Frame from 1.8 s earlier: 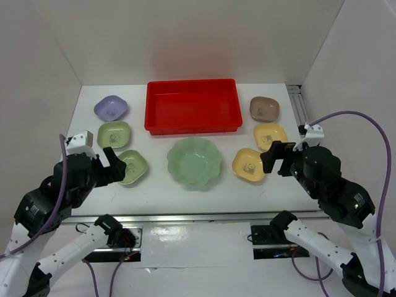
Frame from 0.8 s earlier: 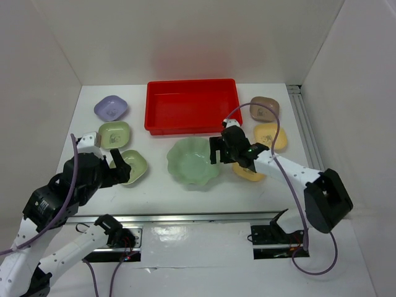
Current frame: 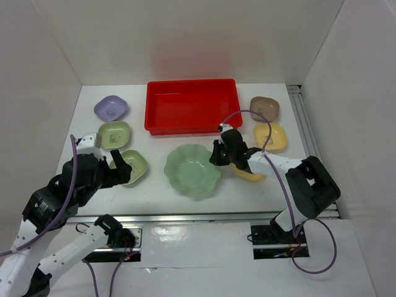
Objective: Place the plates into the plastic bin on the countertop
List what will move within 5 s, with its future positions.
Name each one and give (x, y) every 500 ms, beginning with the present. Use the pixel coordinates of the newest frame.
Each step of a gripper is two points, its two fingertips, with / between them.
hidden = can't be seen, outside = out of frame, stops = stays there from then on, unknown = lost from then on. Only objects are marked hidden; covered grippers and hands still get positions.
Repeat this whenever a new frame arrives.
large green scalloped plate: (192, 169) (192, 136) (193, 107) (188, 98) (189, 95) (195, 100) stops
yellow square plate: (250, 165) (250, 165) (250, 165) (250, 165) (250, 165) (250, 165) (250, 165) (250, 165) (250, 165) (250, 165) (232, 144)
robot's left gripper: (107, 170)/(131, 166) (107, 170)/(130, 167) (107, 170)/(131, 167) (110, 170)/(133, 167) (111, 170)/(134, 167) (111, 170)/(134, 167) (119, 168)/(141, 166) (176, 168)/(194, 170) (219, 156)/(236, 163) (230, 157)/(240, 162) (219, 163)/(219, 163)
robot's right gripper: (211, 160)/(213, 160) (213, 155)/(214, 155) (215, 95)/(216, 96) (208, 98)/(209, 98) (208, 89)/(209, 89) (208, 90)/(218, 97) (213, 75)/(228, 82) (242, 90)/(263, 97) (287, 107)/(312, 116) (288, 112)/(314, 118) (287, 114)/(312, 119)

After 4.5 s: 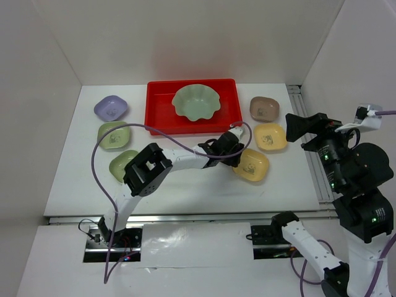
yellow square plate: (250, 165) (231, 143) (212, 122) (194, 103) stops
yellow square plate: (270, 137) (270, 137) (270, 137) (270, 137) (270, 137) (270, 137) (270, 137) (273, 135) (276, 134) (251, 119) (211, 96)
robot's left gripper: (230, 157)/(239, 161) (217, 163)/(217, 163) (187, 107)/(187, 107) (180, 105)/(180, 105) (175, 103)/(191, 98) (163, 101)/(182, 95) (158, 150)/(179, 149) (149, 153)/(171, 152) (141, 150)/(163, 148) (139, 150)/(161, 147) (138, 156)/(160, 152)
robot's right gripper: (288, 112)/(314, 118) (287, 114)/(312, 119) (284, 114)/(309, 118) (273, 116)/(297, 119) (258, 121)/(280, 126) (263, 138)/(282, 147) (277, 137)/(293, 149) (283, 142)/(288, 146) (289, 144)/(289, 144) (290, 132)/(291, 132) (233, 101)/(234, 101)

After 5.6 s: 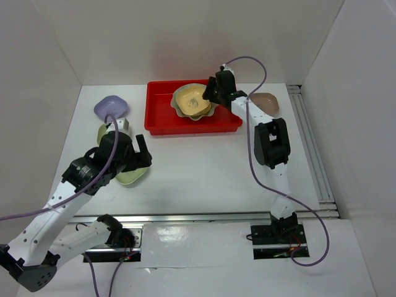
green square plate: (129, 167) (129, 167) (129, 167) (129, 167) (136, 176) (156, 159) (180, 91) (185, 90) (193, 98) (195, 101) (196, 101)
robot's left gripper: (128, 160)/(150, 156) (126, 171)/(148, 164) (135, 170)/(154, 163) (136, 166)/(151, 160) (151, 171)/(151, 171) (176, 155)/(176, 155) (201, 96)/(201, 96) (201, 90)/(201, 90) (197, 96)/(204, 96) (197, 97)/(215, 98) (173, 103)/(194, 100)
robot's right gripper: (203, 96)/(212, 99) (193, 78)/(211, 81) (211, 109)/(229, 108) (210, 116)/(228, 113) (216, 111)/(235, 110) (251, 102)/(270, 110) (267, 109)/(284, 121) (271, 114)/(286, 127) (268, 114)/(283, 126) (265, 115)/(279, 127) (266, 110)/(280, 120)

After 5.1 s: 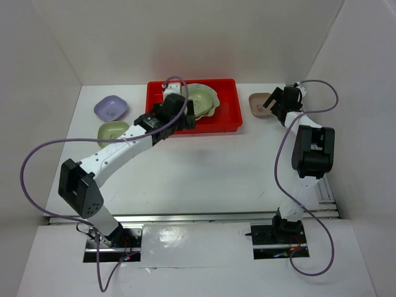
brown square plate: (264, 105) (264, 105) (265, 105) (267, 104) (247, 88) (211, 80) (192, 98) (196, 101) stops
robot's left gripper: (170, 122)/(191, 121) (177, 154)/(199, 157) (165, 158)/(187, 160) (151, 169)/(174, 168) (139, 181)/(162, 179) (140, 183)/(162, 182) (137, 174)/(160, 170) (127, 156)/(148, 148) (111, 136)/(127, 126) (126, 130)/(142, 123) (120, 136)/(137, 129)
robot's right gripper: (268, 104)/(283, 114) (271, 102)/(286, 110) (275, 110)/(277, 111) (279, 114)/(279, 114) (262, 98)/(262, 98) (218, 81)/(218, 81) (203, 98)/(211, 98) (200, 82)/(220, 83) (211, 112)/(232, 110) (209, 123)/(229, 120) (209, 124)/(229, 120)

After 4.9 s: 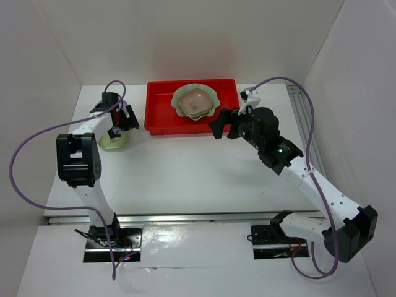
green square plate: (114, 135) (111, 139) (119, 144) (162, 98) (191, 94) (196, 89) (196, 101) stops
robot's left gripper: (121, 135)/(137, 128) (125, 135)/(125, 135) (133, 136)/(133, 136) (178, 82)/(178, 82) (199, 88)/(199, 88) (201, 85)/(201, 85) (197, 87)/(210, 80) (131, 58)/(146, 46) (99, 106)/(110, 92) (102, 129)/(112, 116) (106, 120)/(106, 120)
robot's right gripper: (209, 123)/(229, 119) (209, 124)/(229, 120) (212, 120)/(232, 118) (244, 110)/(264, 113) (242, 108)/(263, 112) (239, 109)/(261, 113) (238, 111)/(259, 114) (233, 115)/(255, 116) (228, 124)/(249, 123) (224, 127)/(245, 126) (223, 128)/(244, 127)

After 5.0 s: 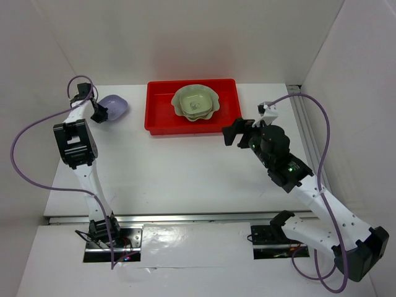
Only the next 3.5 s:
purple square plate: (112, 108) (106, 92) (163, 77) (195, 76) (199, 94) (196, 101) stops
robot's left gripper: (106, 120)/(106, 120) (98, 108)/(98, 108) (149, 84)/(149, 84) (184, 86)/(184, 86) (185, 102)/(190, 99) (168, 88)/(184, 77) (105, 123)/(126, 112) (86, 158)/(109, 150)
robot's right gripper: (223, 128)/(244, 127) (225, 126)/(246, 126) (234, 104)/(257, 106) (237, 107)/(260, 109) (240, 111)/(263, 112) (239, 111)/(263, 112) (245, 120)/(269, 121) (259, 125)/(284, 126)

